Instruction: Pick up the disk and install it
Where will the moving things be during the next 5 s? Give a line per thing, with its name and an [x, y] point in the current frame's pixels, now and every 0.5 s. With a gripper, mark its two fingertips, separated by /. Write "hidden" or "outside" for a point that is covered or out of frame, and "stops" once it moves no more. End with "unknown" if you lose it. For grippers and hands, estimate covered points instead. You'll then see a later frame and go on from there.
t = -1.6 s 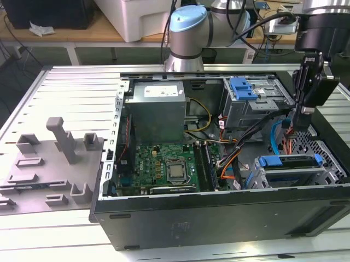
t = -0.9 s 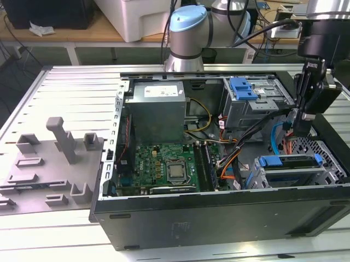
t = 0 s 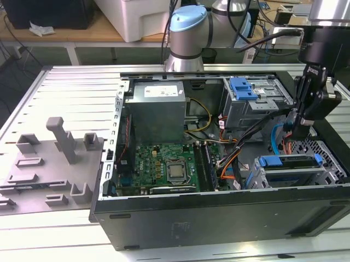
black power connector with colored wires: [296, 136] [295, 138] [295, 140] [295, 141] [295, 142] [296, 144] [297, 146] [298, 147] stops
gripper: [300, 132]/[301, 134] [299, 135]/[300, 137] [299, 136]/[300, 138] [299, 138]/[300, 140] [299, 138]/[300, 140] [300, 138]/[302, 140] [302, 141]/[304, 143] [303, 143]/[304, 145] stops

